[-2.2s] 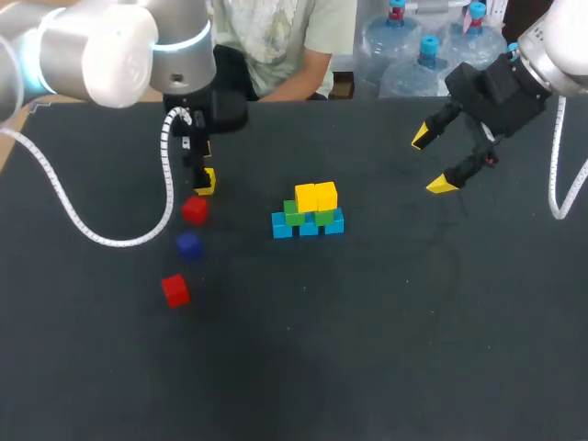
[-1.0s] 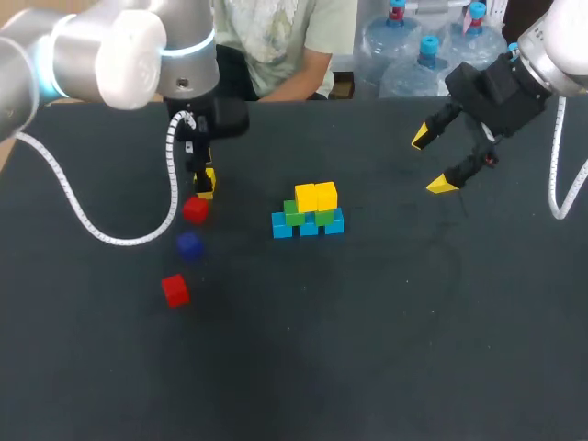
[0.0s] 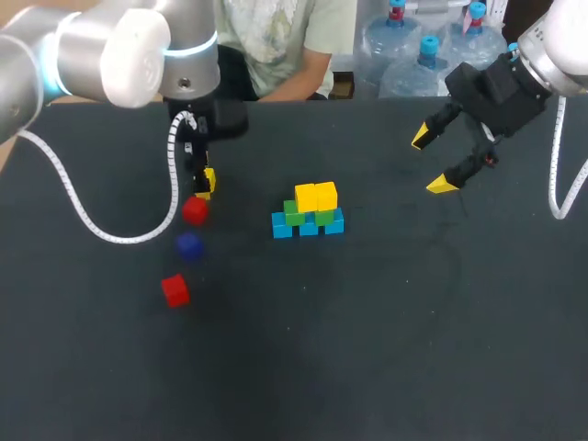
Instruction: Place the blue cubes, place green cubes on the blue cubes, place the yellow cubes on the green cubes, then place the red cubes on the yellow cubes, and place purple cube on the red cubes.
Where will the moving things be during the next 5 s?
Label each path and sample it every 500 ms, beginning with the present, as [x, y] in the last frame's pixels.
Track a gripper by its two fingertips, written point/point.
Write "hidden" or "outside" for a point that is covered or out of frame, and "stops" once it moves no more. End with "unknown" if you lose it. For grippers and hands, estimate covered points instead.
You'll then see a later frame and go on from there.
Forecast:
yellow cube: [205, 180] [205, 181] [213, 174] [224, 169] [231, 176] [236, 189] [236, 192] [243, 182] [261, 186] [273, 192] [278, 196]
robot's left gripper: [203, 165]/[204, 197] [201, 175]/[202, 187] [211, 170]/[211, 182] [224, 158]/[224, 172] [220, 171]/[222, 186] [232, 181]/[233, 197] [231, 183]/[232, 200] [238, 177]/[239, 193] [256, 177]/[257, 191] [269, 187]/[270, 201] [274, 186]/[275, 199]

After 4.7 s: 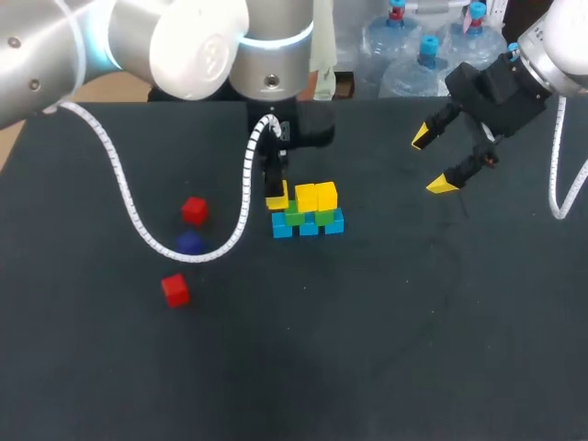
robot's left gripper: [272, 187]/[273, 201] [275, 187]/[277, 201] [277, 190]/[279, 203] [279, 190]/[280, 203] stops

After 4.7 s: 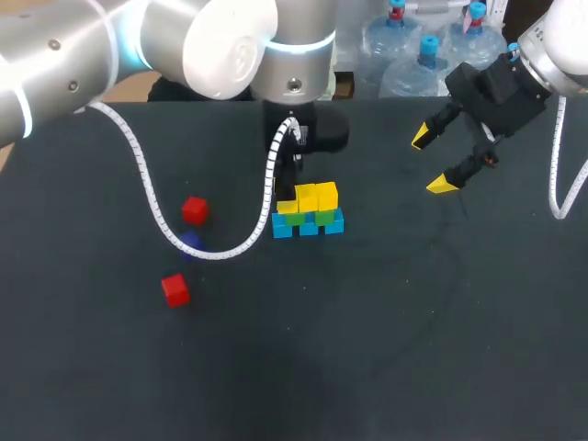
robot's left gripper: [281, 192]/[283, 205] [282, 193]/[283, 206] [282, 193]/[284, 206] [281, 187]/[285, 212] [273, 166]/[282, 206] [250, 167]/[258, 199] [258, 191]/[259, 193] [262, 194]/[263, 198] [266, 194]/[267, 199] [270, 195]/[271, 200] [265, 183]/[271, 207]

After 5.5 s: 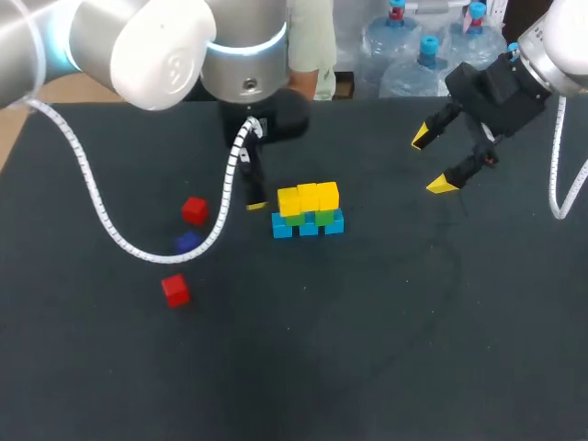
robot's left gripper: [242, 162]/[254, 204] [225, 156]/[234, 198] [216, 156]/[224, 195] [203, 150]/[207, 191] [190, 160]/[188, 199] [190, 168]/[189, 204] [193, 175]/[190, 212] [195, 162]/[192, 202] [196, 169]/[192, 210] [197, 180]/[192, 220] [195, 184]/[190, 224]

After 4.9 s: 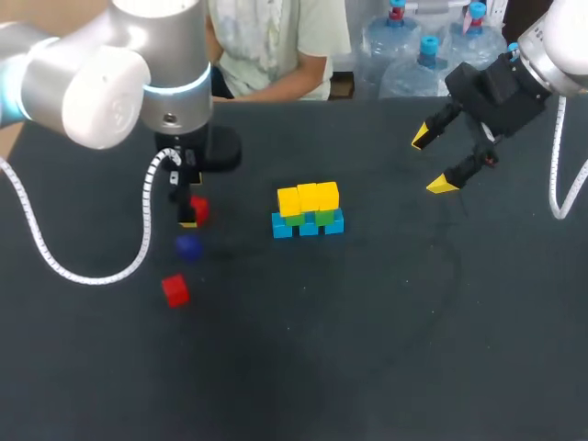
red cube: [196, 210] [196, 210] [195, 210] [195, 209] [195, 208] [200, 202] [224, 175] [250, 157] [271, 150] [278, 147] [279, 148]
robot's left gripper: [195, 183]/[190, 223] [194, 185]/[189, 224] [193, 185]/[187, 224] [194, 183]/[188, 221] [193, 188]/[188, 222] [192, 196]/[190, 214] [212, 168]/[212, 183] [243, 146]/[245, 163] [258, 141]/[258, 157] [272, 135]/[272, 152] [269, 138]/[269, 154]

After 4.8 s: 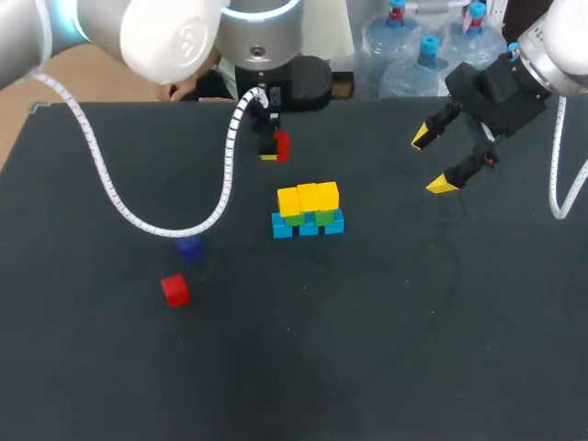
red cube: [277, 147] [284, 151] [305, 169] [310, 181] [305, 187] [301, 191] [302, 188] [301, 186] [301, 184] stops
robot's left gripper: [269, 137]/[269, 154] [279, 144]/[278, 160] [297, 156]/[297, 173] [306, 173]/[306, 190] [295, 182]/[297, 198] [291, 186]/[294, 202] [292, 183]/[295, 199] [293, 181]/[297, 196] [291, 179]/[294, 194] stops

